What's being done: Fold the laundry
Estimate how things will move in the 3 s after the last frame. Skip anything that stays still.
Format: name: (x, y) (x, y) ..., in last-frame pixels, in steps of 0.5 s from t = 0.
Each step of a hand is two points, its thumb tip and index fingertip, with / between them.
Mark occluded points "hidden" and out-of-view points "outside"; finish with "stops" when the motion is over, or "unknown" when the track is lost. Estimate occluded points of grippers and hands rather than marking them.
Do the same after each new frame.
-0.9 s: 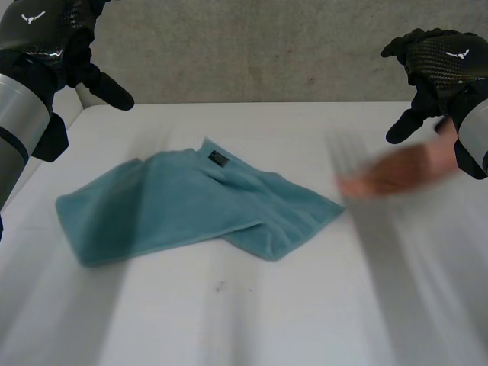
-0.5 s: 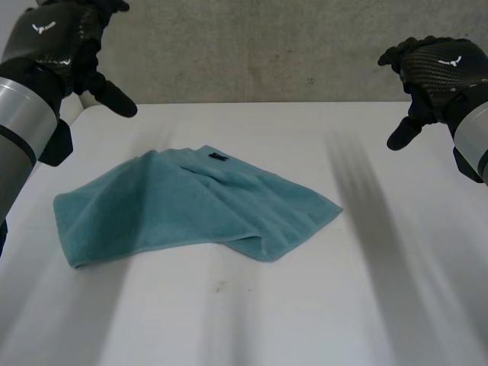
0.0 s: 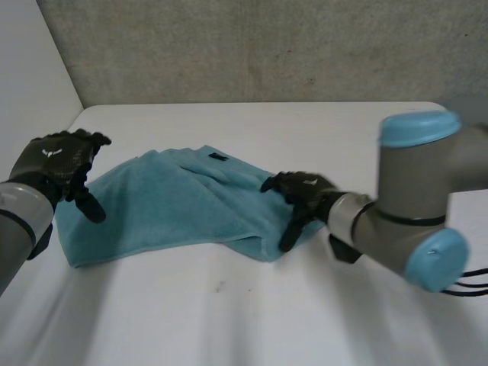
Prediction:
teal towel: (186, 205) (194, 184) (202, 163) (212, 173) (215, 211) (228, 82) (223, 171)
left robot hand: (102, 219)/(111, 142) (124, 235)/(129, 159) (146, 251)/(148, 176) (176, 241)/(172, 198) (134, 227)/(136, 201) outside (145, 198)/(152, 177)
right robot hand: (282, 249)/(262, 191) (264, 174)/(251, 137) (245, 99)/(240, 82) (247, 95)/(243, 83) (286, 206)/(276, 190) outside (303, 215)/(293, 197)

